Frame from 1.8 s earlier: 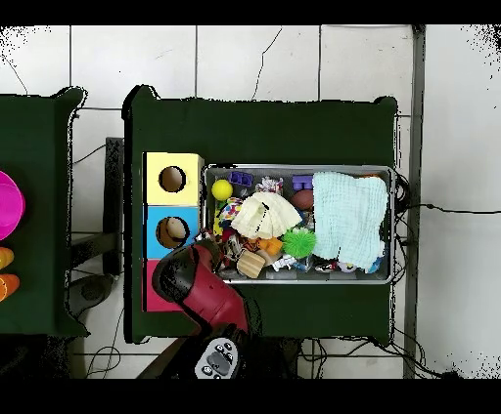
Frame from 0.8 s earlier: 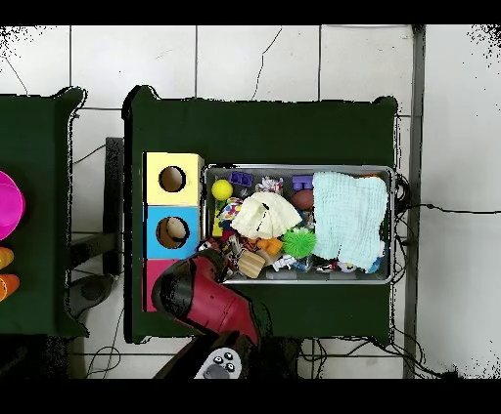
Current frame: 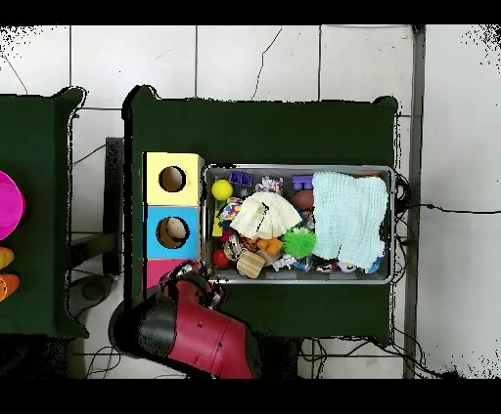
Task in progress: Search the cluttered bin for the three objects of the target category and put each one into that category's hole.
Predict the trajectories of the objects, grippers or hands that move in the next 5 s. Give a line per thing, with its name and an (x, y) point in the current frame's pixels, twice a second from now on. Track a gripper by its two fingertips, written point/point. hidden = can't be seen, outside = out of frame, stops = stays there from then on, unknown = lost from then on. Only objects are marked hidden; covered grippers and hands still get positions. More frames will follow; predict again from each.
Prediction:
tan toy lion: (204, 268) (194, 275) (184, 280) (178, 282) (173, 284) (168, 288) (169, 287) (171, 284) stops
gripper: (215, 269)/(215, 269) (206, 272)/(206, 272) (194, 278)/(194, 278) (192, 279)/(192, 279) (183, 279)/(183, 279) (173, 285)/(173, 285) (177, 281)/(177, 281) (182, 278)/(182, 278) (182, 278)/(182, 278) (177, 274)/(185, 281) (175, 276)/(184, 284)

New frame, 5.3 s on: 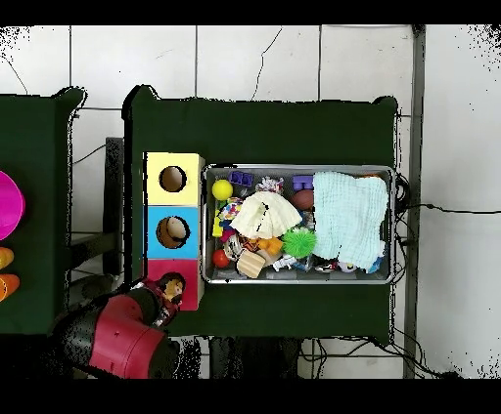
gripper: (173, 282)/(183, 292) (165, 277)/(177, 289) (190, 244)/(202, 258) (249, 216)/(260, 229) (258, 221)/(270, 232) (261, 221)/(274, 230) (257, 219)/(271, 226) (250, 216)/(264, 222) (223, 219)/(237, 224) (212, 236)/(227, 239) (226, 247)/(240, 250)

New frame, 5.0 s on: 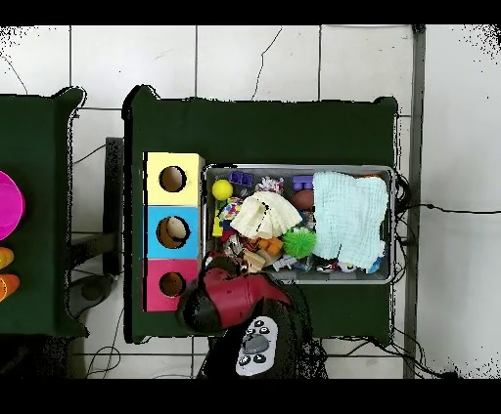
cream cloth: (265, 216) (265, 216) (269, 209) (278, 206) (287, 202) (287, 202) (281, 205) stops
multicoloured spotted toy: (233, 212) (233, 212) (237, 202) (248, 197) (259, 195) (259, 194) (250, 194) stops
orange toy brick: (270, 245) (270, 245) (272, 237) (276, 234) (283, 232) (283, 233) (277, 236) stops
gripper: (226, 247)/(240, 250) (245, 247)/(260, 251) (256, 232)/(270, 236) (261, 230)/(274, 235) (275, 225)/(288, 230) (276, 224)/(289, 228) (262, 232)/(275, 238) (250, 235)/(263, 241) (245, 238)/(258, 245) stops

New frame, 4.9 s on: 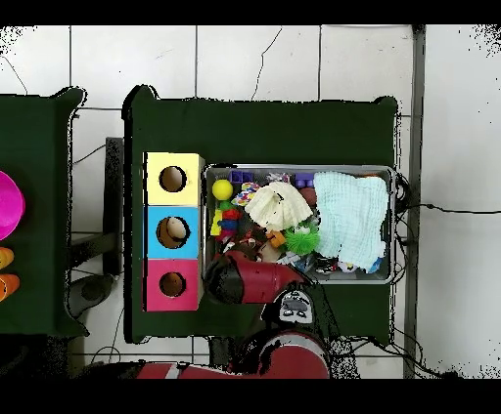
striped toy tiger: (250, 240) (246, 239) (244, 239) (243, 238) (235, 242) (229, 245) (222, 249) (202, 256) (194, 260) (193, 262) (186, 269)
gripper: (242, 239)/(254, 245) (244, 241)/(244, 241) (244, 240)/(244, 240) (243, 238)/(243, 238) (233, 246)/(233, 246) (228, 247)/(228, 247) (218, 252)/(218, 252) (199, 260)/(199, 260) (195, 262)/(195, 262) (193, 265)/(193, 265) (187, 271)/(187, 271)

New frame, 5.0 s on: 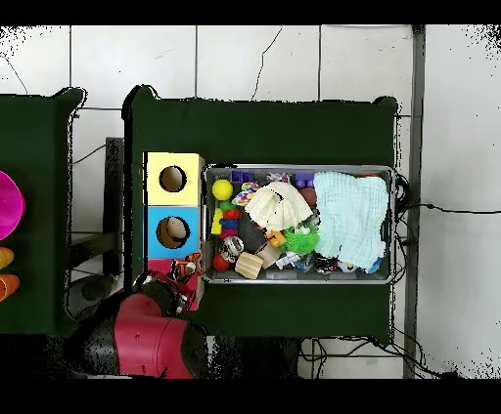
striped toy tiger: (186, 269) (179, 274) (174, 277) (173, 278) (175, 278) (172, 277) (165, 279) (163, 279) (164, 280) (166, 282) (171, 287)
gripper: (189, 270)/(189, 270) (182, 275)/(182, 275) (176, 279)/(176, 279) (174, 280)/(174, 280) (177, 280)/(177, 280) (175, 279)/(175, 279) (162, 279)/(166, 282) (158, 274)/(171, 283) (158, 274)/(172, 283) (157, 277)/(170, 286) (153, 282)/(167, 294)

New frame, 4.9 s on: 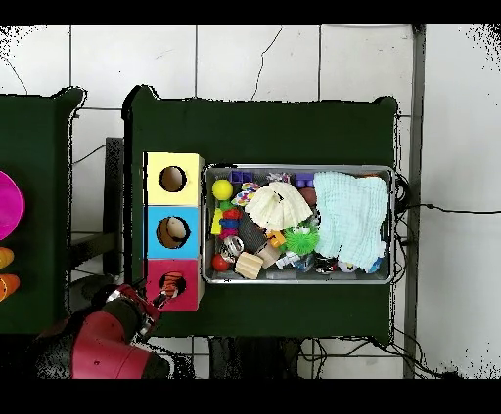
gripper: (153, 282)/(167, 292) (155, 284)/(170, 296) (171, 275)/(185, 287) (190, 253)/(203, 265) (190, 260)/(203, 271) (181, 269)/(194, 280) (176, 267)/(189, 277) (173, 267)/(186, 277) (167, 276)/(180, 285) (165, 287)/(178, 297) (158, 291)/(172, 300)

